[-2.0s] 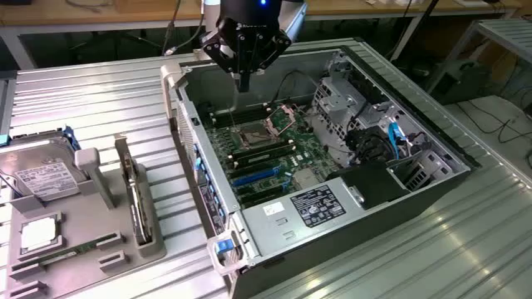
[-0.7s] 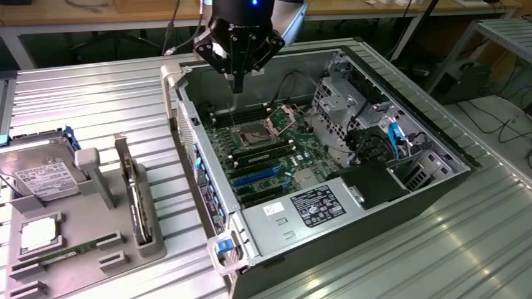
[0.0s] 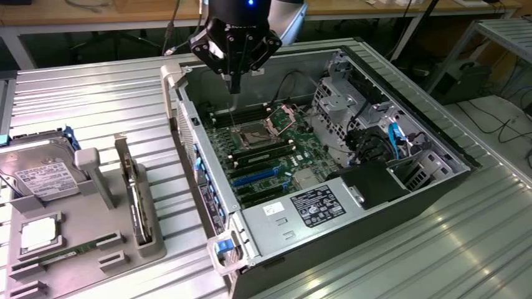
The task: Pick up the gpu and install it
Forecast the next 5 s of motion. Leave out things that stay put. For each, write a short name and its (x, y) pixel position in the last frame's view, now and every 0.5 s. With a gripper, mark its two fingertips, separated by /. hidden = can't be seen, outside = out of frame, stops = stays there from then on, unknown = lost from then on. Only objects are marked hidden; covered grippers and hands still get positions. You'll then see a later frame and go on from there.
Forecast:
gripper: (234, 90)/(233, 90) (231, 90)/(231, 91) (229, 91)/(229, 91) (227, 91)/(226, 91) (225, 92)/(225, 92) (223, 92)/(222, 92) (221, 92)/(220, 92) (219, 93)/(218, 93) (216, 93)/(216, 93) (213, 94)/(212, 94) (211, 97)/(210, 97)

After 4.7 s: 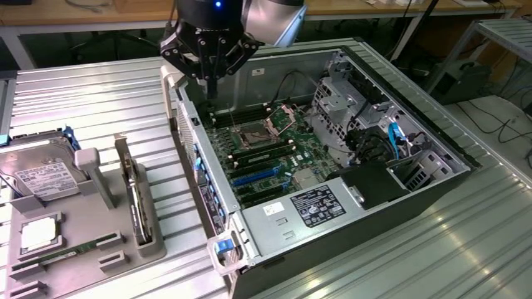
gripper: (211, 95)/(211, 95) (211, 97)/(211, 97) (211, 99)/(211, 99) (212, 101)/(211, 101) (212, 102)/(211, 103) (212, 104)/(212, 104) (212, 106)/(212, 106) (210, 110)/(210, 110) (191, 115)/(191, 115) (183, 118)/(183, 119) (179, 122)/(179, 122)

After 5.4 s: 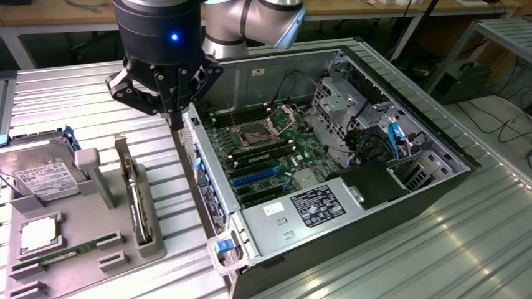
gripper: (176, 126)/(176, 126) (170, 131)/(170, 131) (156, 135)/(156, 135) (139, 140)/(139, 140) (118, 146)/(118, 147) (110, 149)/(109, 149) (110, 149)/(109, 149) (110, 149)/(109, 149) (110, 149)/(109, 149) (123, 144)/(96, 153) (130, 141)/(87, 155)

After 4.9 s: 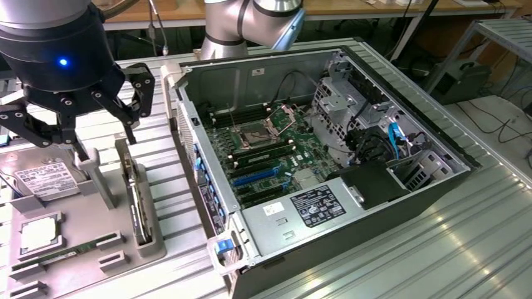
gripper: (130, 141)/(87, 155) (130, 140)/(87, 155) (130, 141)/(87, 155) (132, 144)/(89, 156) (132, 145)/(90, 157) (133, 147)/(90, 158) (133, 148)/(91, 160) (134, 150)/(92, 162) (135, 153)/(94, 164) (135, 154)/(95, 165) (136, 157)/(96, 168)

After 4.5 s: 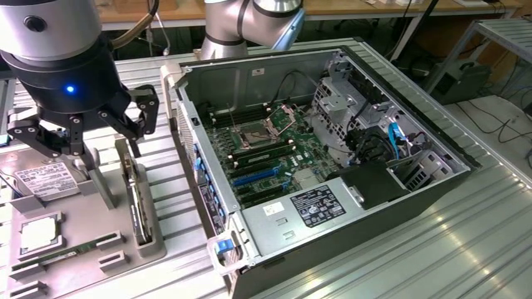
gripper: (135, 154)/(95, 165) (136, 157)/(96, 168) (138, 161)/(98, 172) (139, 165)/(99, 176) (139, 166)/(100, 177) (140, 168)/(101, 178) (141, 170)/(102, 180) (142, 173)/(104, 182) (143, 176)/(105, 185) (144, 178)/(106, 187) (144, 180)/(108, 189)

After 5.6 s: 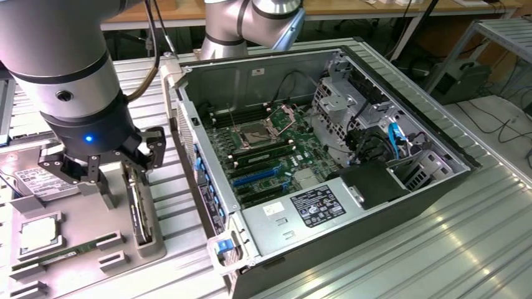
gripper: (145, 181)/(108, 189) (145, 183)/(109, 190) (146, 184)/(110, 191) (146, 186)/(111, 191) (147, 186)/(111, 191) (147, 188)/(112, 193) (148, 190)/(113, 195) (148, 192)/(114, 196) (149, 193)/(115, 197) (149, 194)/(115, 199) (149, 197)/(115, 202)

